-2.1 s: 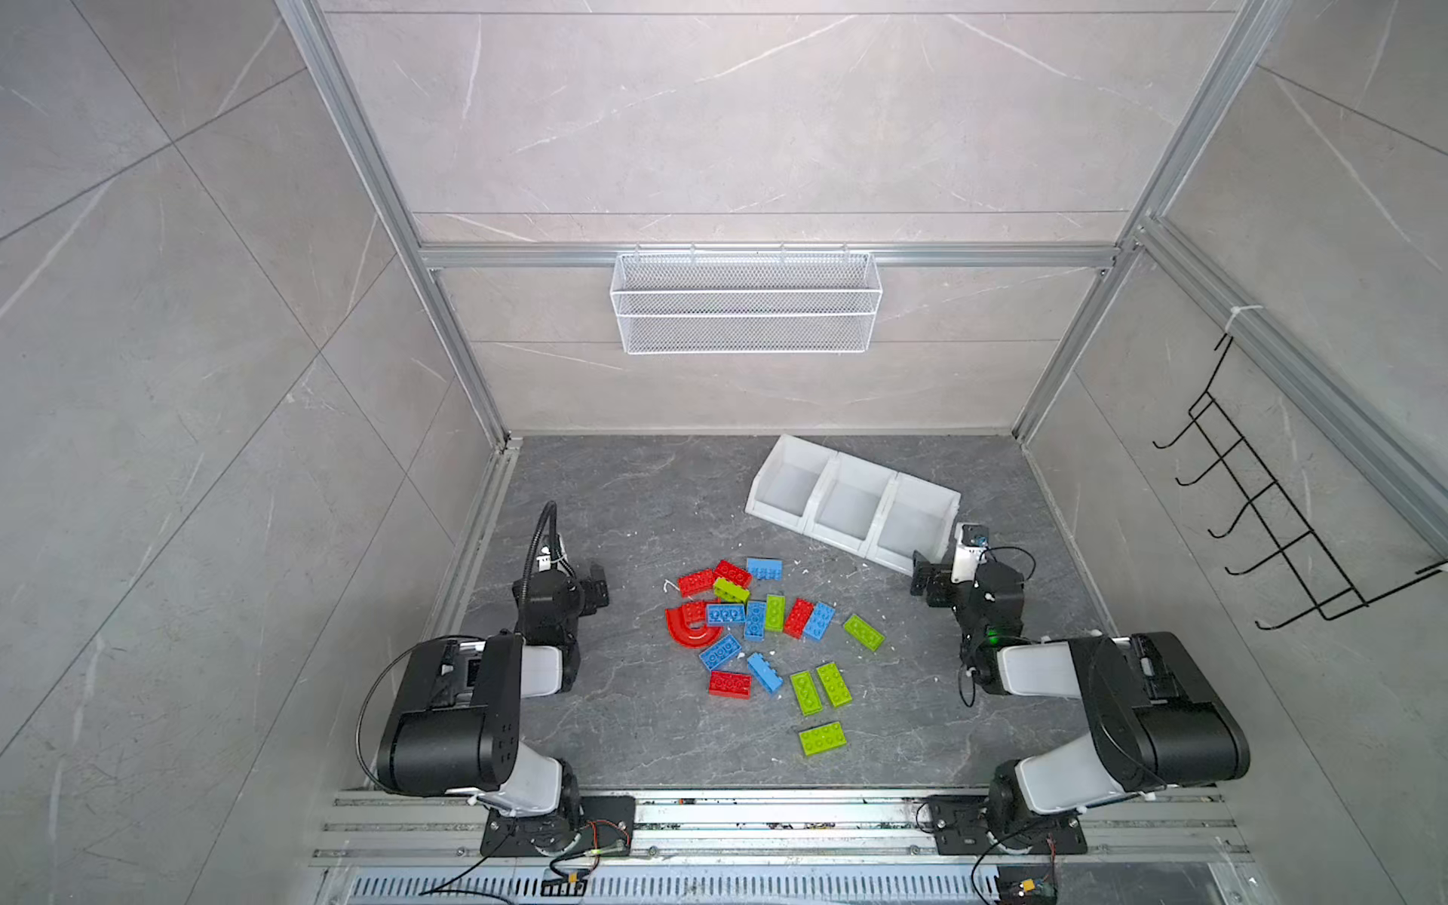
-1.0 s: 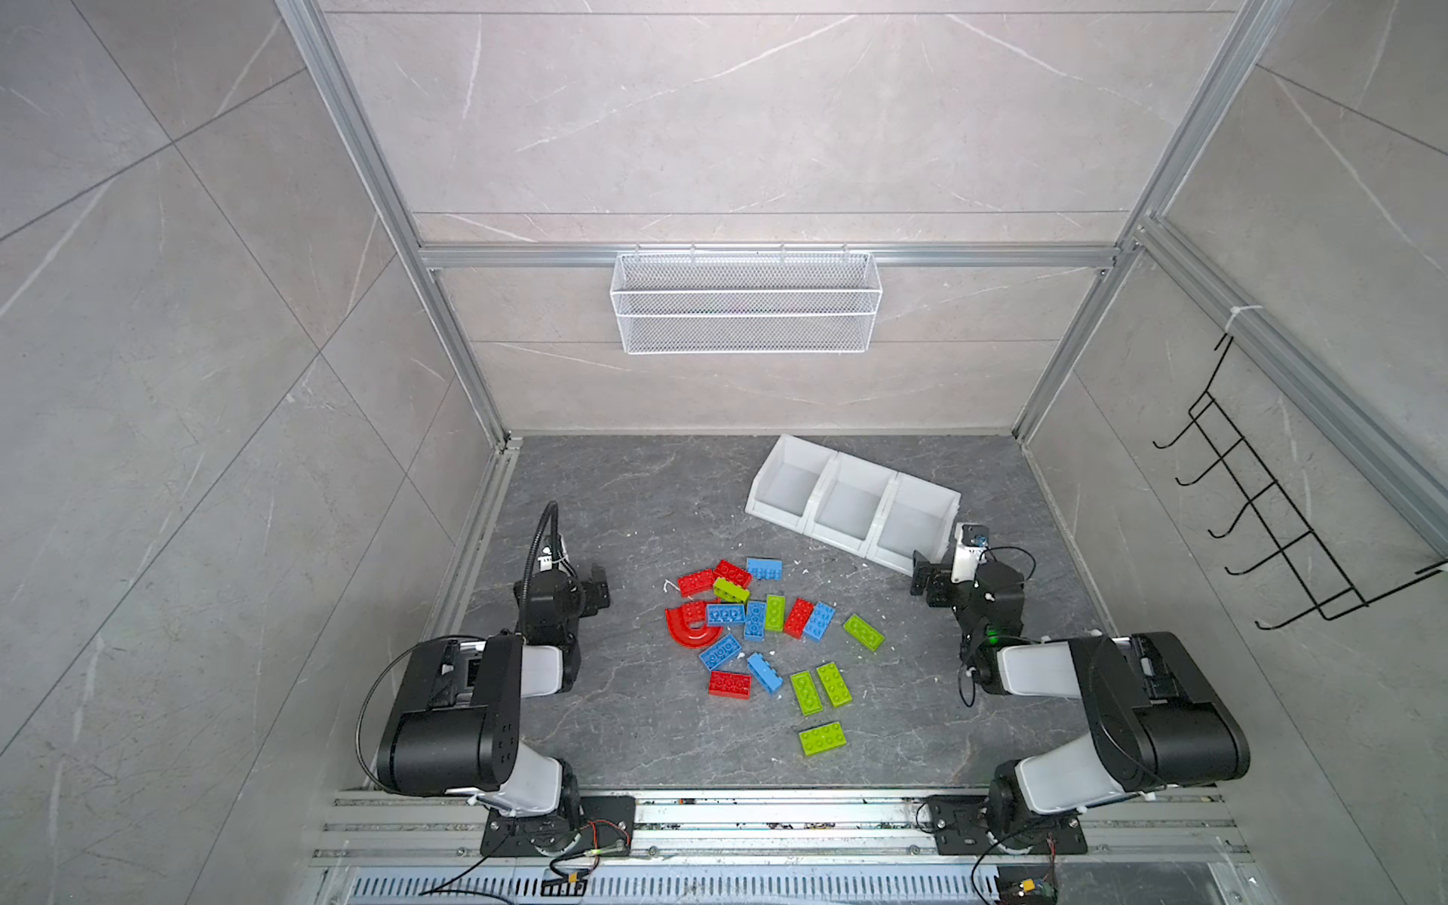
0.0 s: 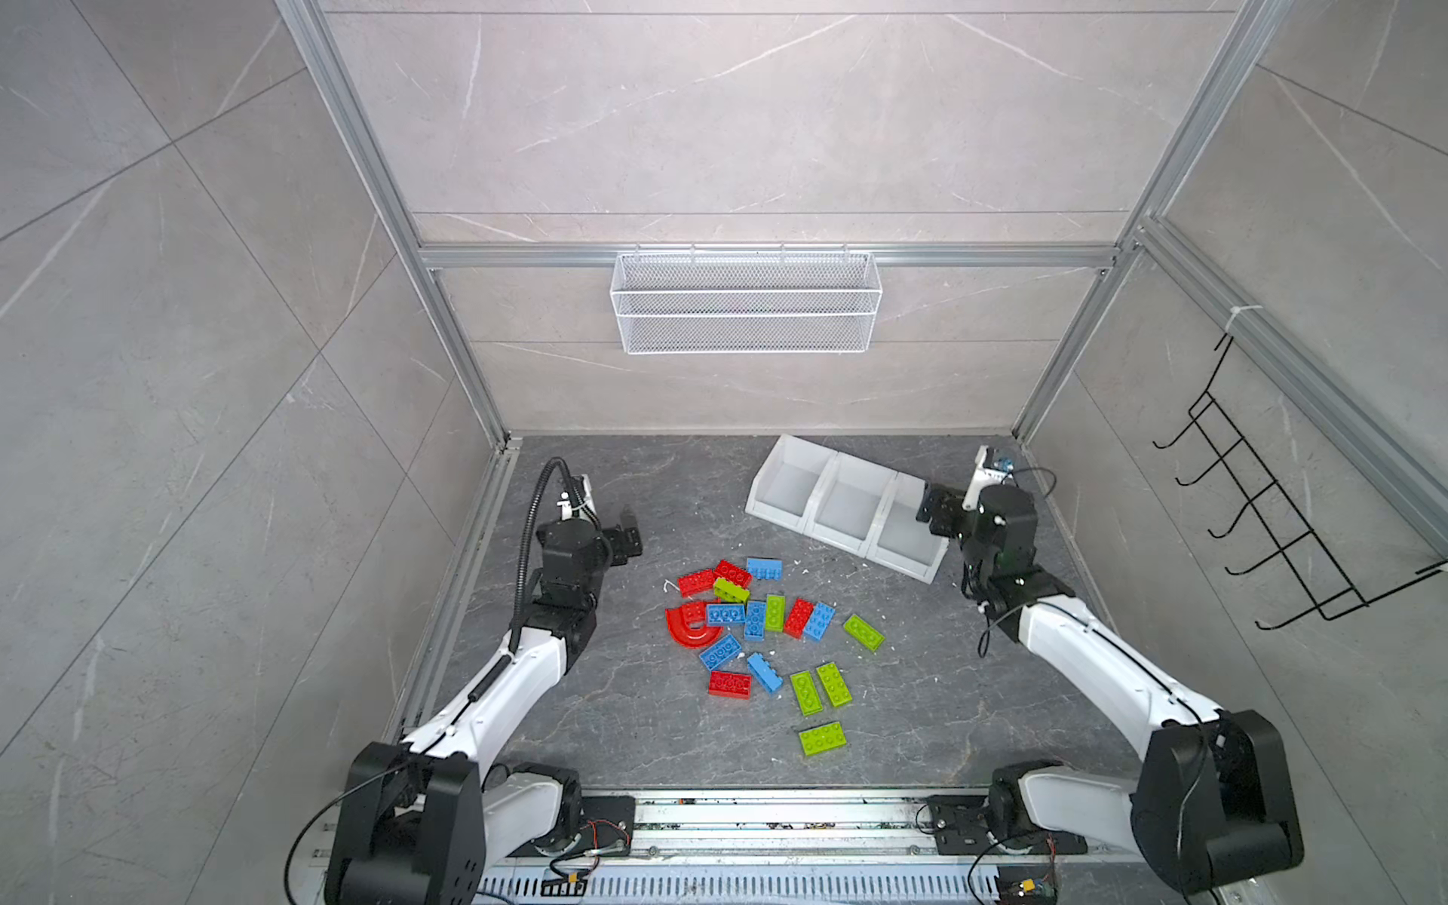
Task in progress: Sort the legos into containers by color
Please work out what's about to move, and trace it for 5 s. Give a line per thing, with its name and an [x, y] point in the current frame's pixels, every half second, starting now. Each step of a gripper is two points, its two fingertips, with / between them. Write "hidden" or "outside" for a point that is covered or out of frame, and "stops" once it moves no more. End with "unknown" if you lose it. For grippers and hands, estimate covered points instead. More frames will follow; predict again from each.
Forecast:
white three-compartment tray: [853, 505] [853, 505] [853, 505] [832, 504] [810, 509] stops
blue lego brick: [763, 568] [763, 568] [763, 568] [771, 572] [790, 581] stops
left gripper: [577, 505]/[627, 507] [638, 548]/[685, 554] [625, 543]/[672, 548] stops
right gripper: [928, 482]/[975, 484] [876, 511]/[916, 520] [858, 518]/[889, 527] [854, 518]/[865, 521] [837, 518]/[848, 518] [847, 512]/[875, 512] [856, 528]/[899, 528] [857, 596]/[897, 593] [848, 624]/[885, 611] [850, 631]/[881, 618] [856, 635]/[880, 627]

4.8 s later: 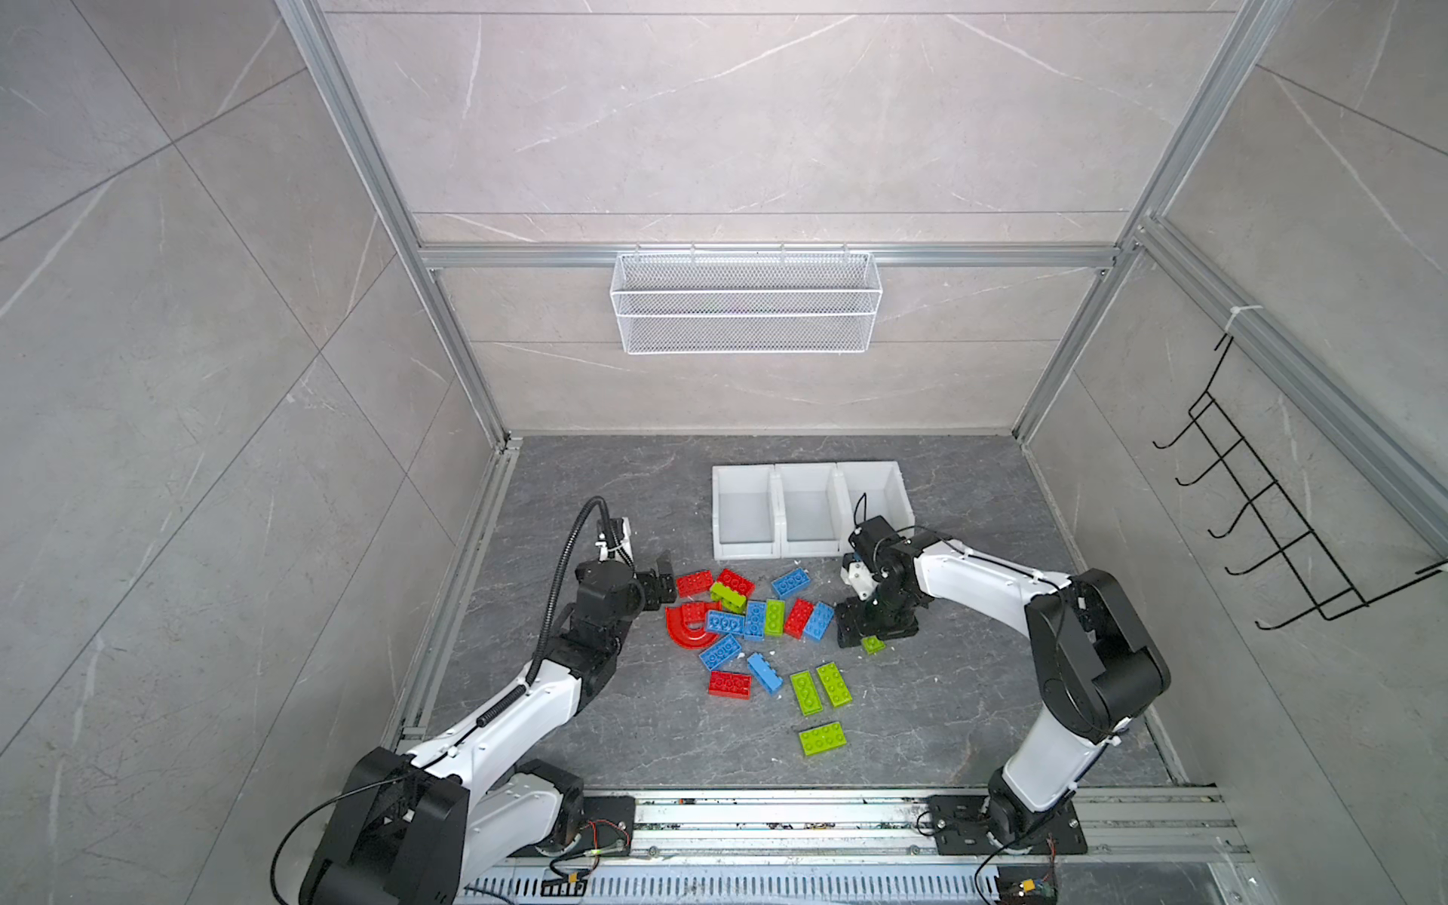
green lego brick: [869, 633] [869, 631] [871, 550] hidden [876, 523] hidden [876, 523] stops
right gripper: [855, 636]/[880, 627] [858, 633]/[880, 627] [861, 554]/[884, 549] [867, 517]/[889, 513] [866, 508]/[897, 502] [850, 544]/[887, 536] [821, 648]/[858, 635] [817, 683]/[851, 669] [820, 690]/[847, 678] [823, 683]/[848, 672] [839, 626]/[863, 617]

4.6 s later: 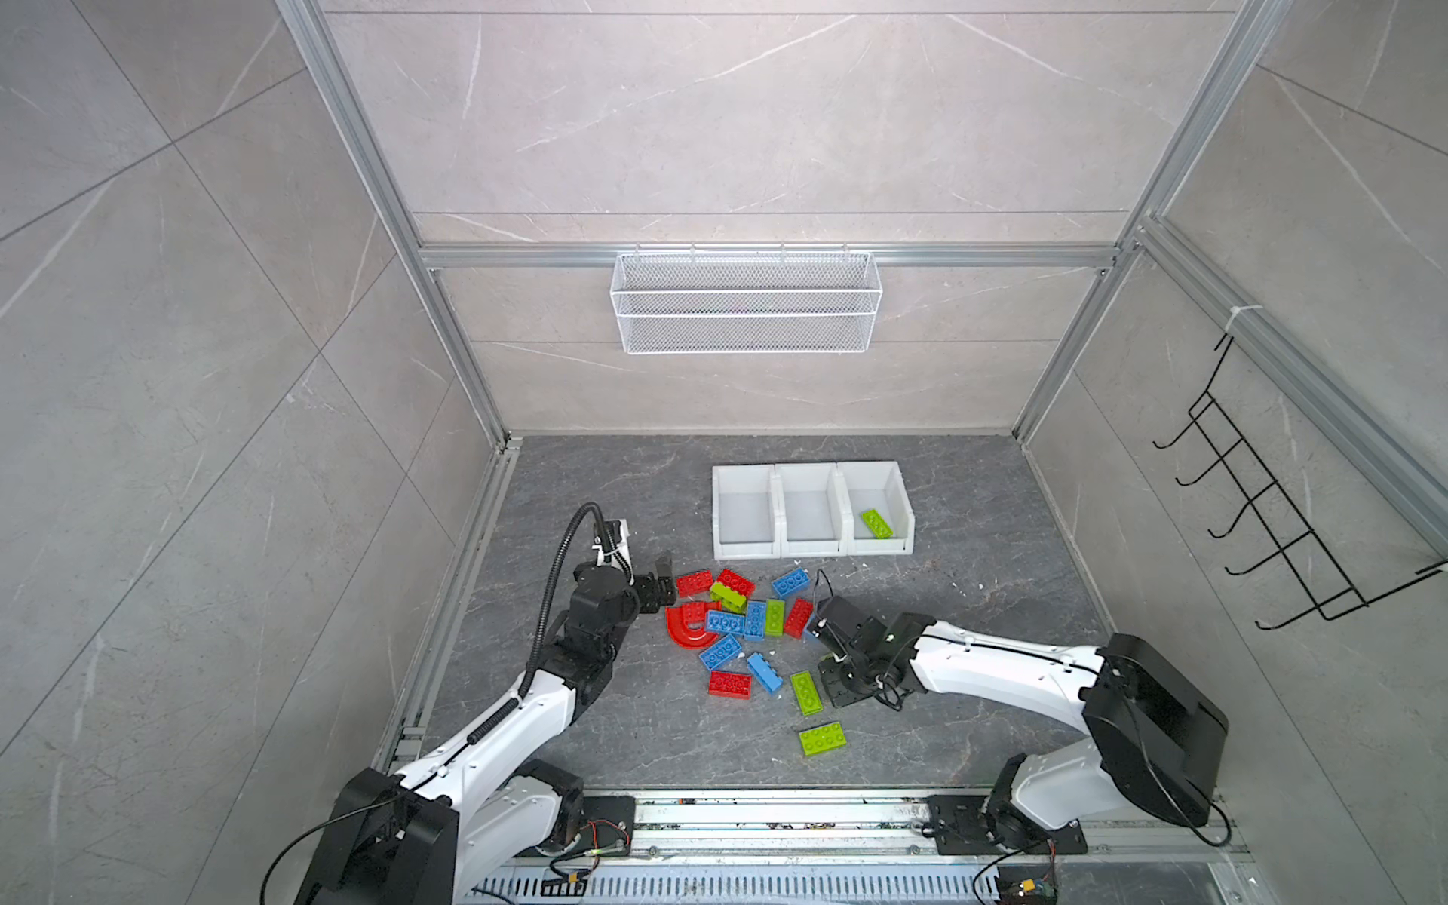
green lego brick: [806, 692] [806, 692] [806, 692] [806, 692] [806, 692] [806, 692] hidden hidden hidden [817, 629] hidden
right gripper: [823, 681]/[848, 670] [843, 612]/[867, 604] [863, 543]/[886, 538] [862, 520]/[899, 513] [831, 558]/[869, 551] [801, 683]/[837, 670] [789, 695]/[825, 684] [793, 697]/[820, 687] [794, 693]/[819, 684] [828, 589]/[852, 582] [858, 520]/[884, 515]

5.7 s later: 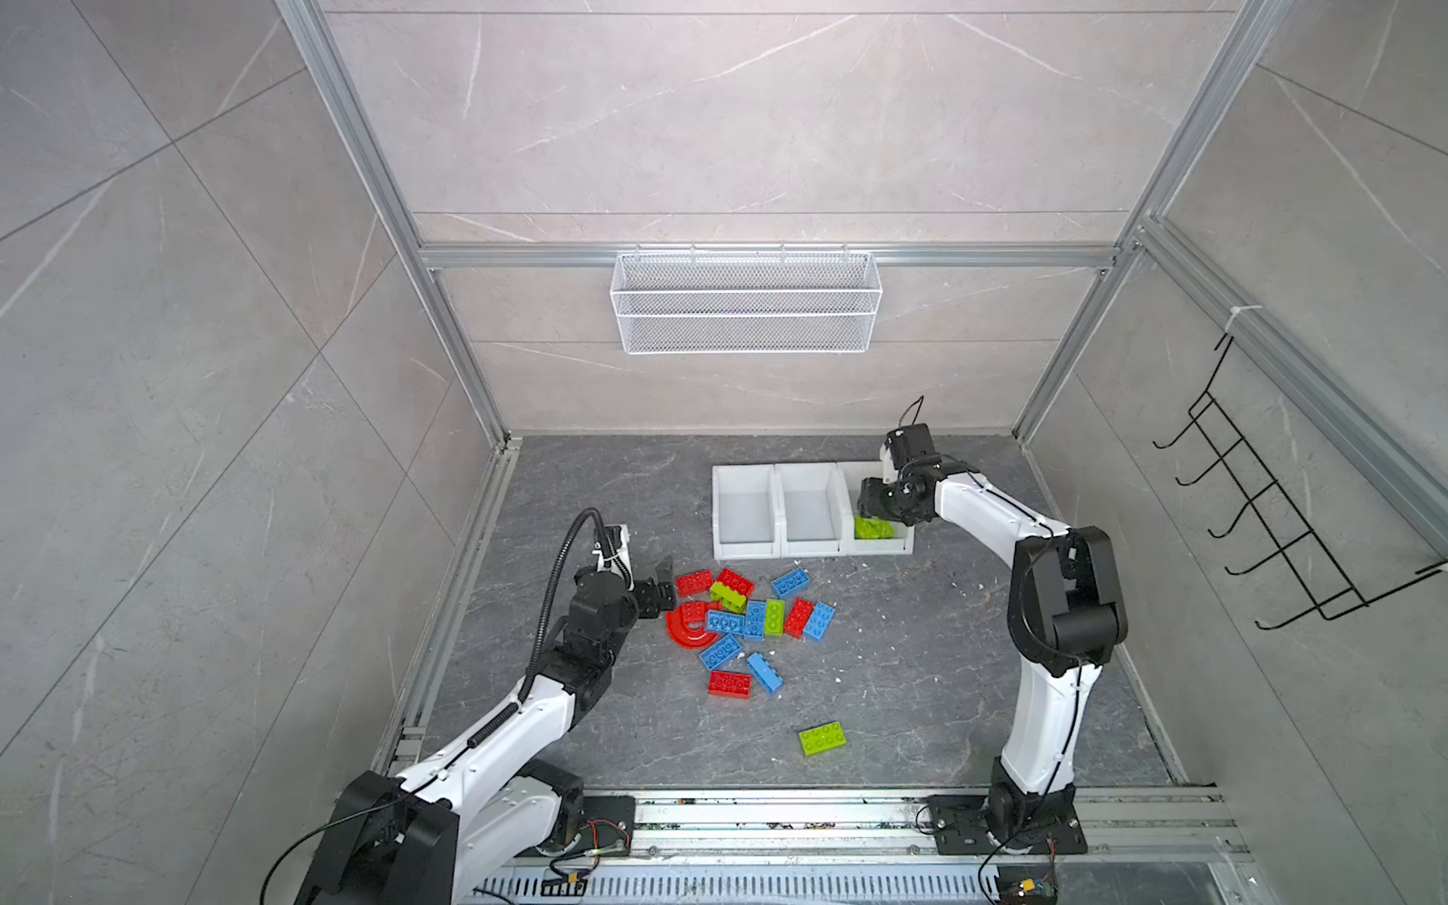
green lego brick: [821, 738] [821, 738] [821, 738] hidden hidden hidden hidden hidden hidden [878, 511] [879, 516]
right gripper: [860, 509]/[896, 505] [835, 557]/[873, 550] [800, 689]/[833, 671] [805, 741]/[819, 713] [816, 750]/[817, 722] [822, 749]/[817, 725] [834, 635]/[843, 619] [851, 526]/[873, 516] [864, 493]/[887, 487] stops

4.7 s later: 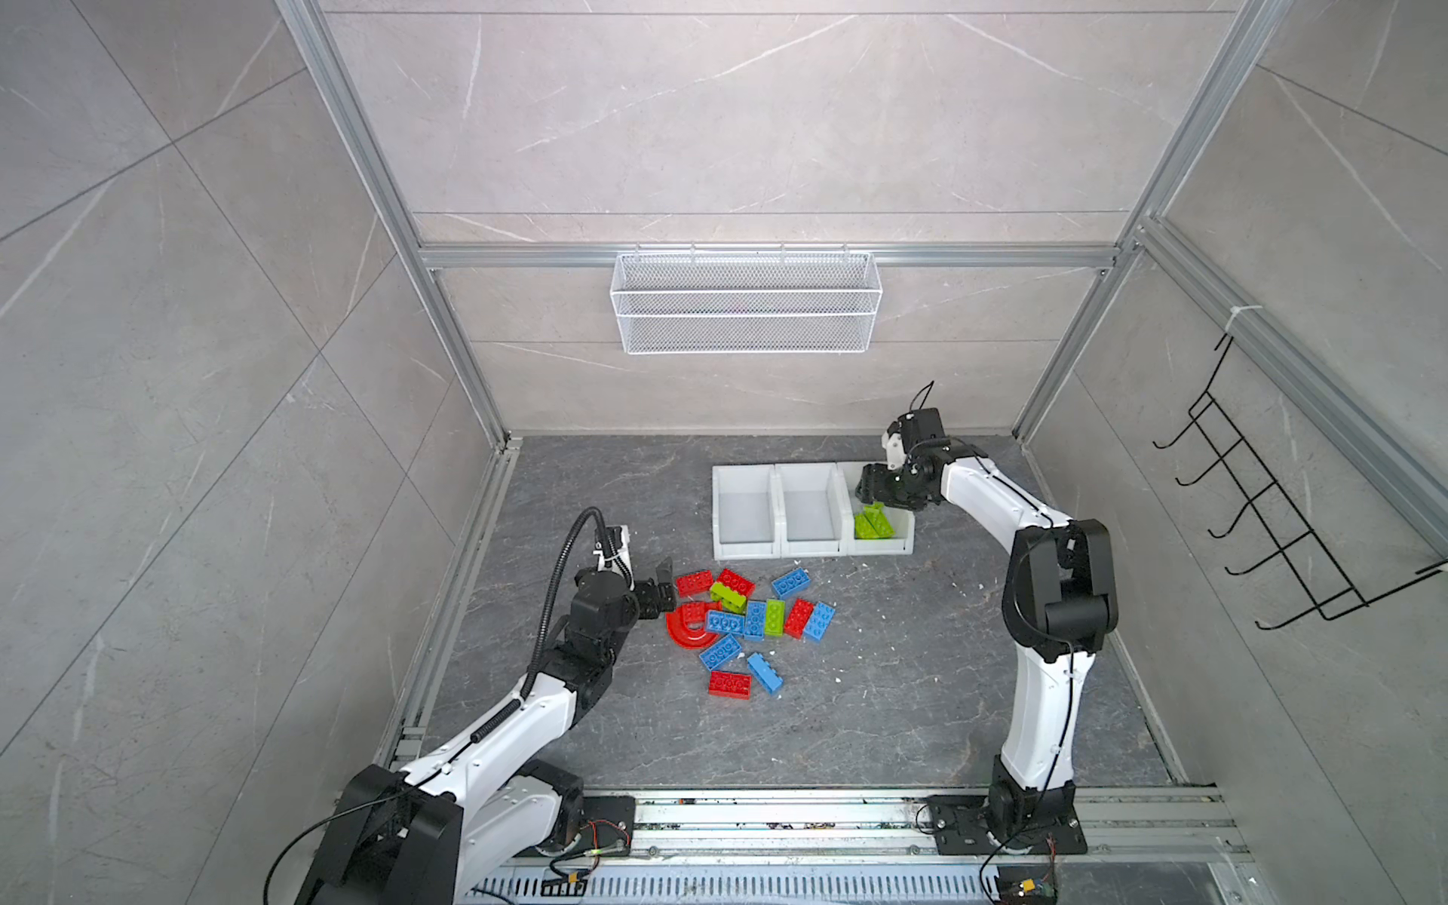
blue lego brick: [817, 620] [817, 620] hidden hidden hidden hidden hidden hidden hidden [819, 527] [812, 495]
right gripper: [860, 500]/[894, 491] [862, 497]/[896, 488] [794, 596]/[826, 587] [784, 619]/[816, 614] [798, 622]/[828, 617] [819, 610]/[852, 601] [825, 606]/[859, 597] [833, 606]/[860, 597] [831, 602]/[856, 593] [816, 555]/[840, 546] [803, 502]/[826, 495]

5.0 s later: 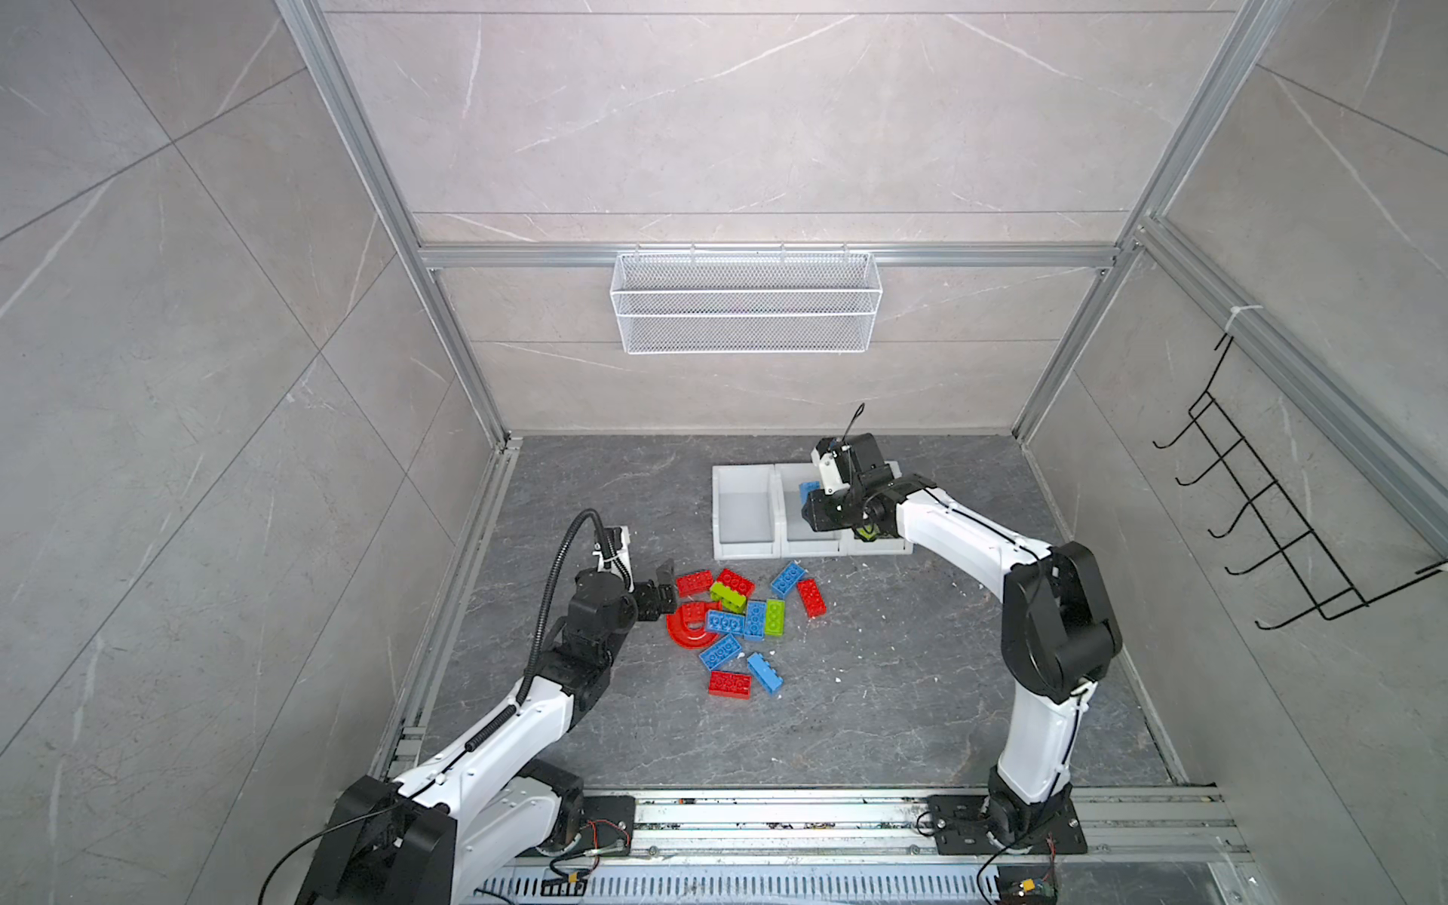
blue lego brick: [812, 495] [808, 525] [806, 523] [806, 523] [806, 523] [806, 523] [806, 523] [806, 523] hidden hidden hidden
red lego brick: [810, 597] [810, 597] [810, 597] [810, 597] [810, 597] [810, 597] [810, 595] [802, 576] [764, 527] [743, 511] [751, 525]
right gripper: [803, 502]/[826, 495] [799, 514]/[833, 507] [794, 541]/[828, 532] [796, 591]/[830, 581] [796, 602]/[828, 593] [799, 602]/[823, 593] [799, 602]/[823, 593] [792, 584]/[817, 575] [754, 536]/[777, 527] [734, 518]/[758, 511] [749, 539]/[781, 531]

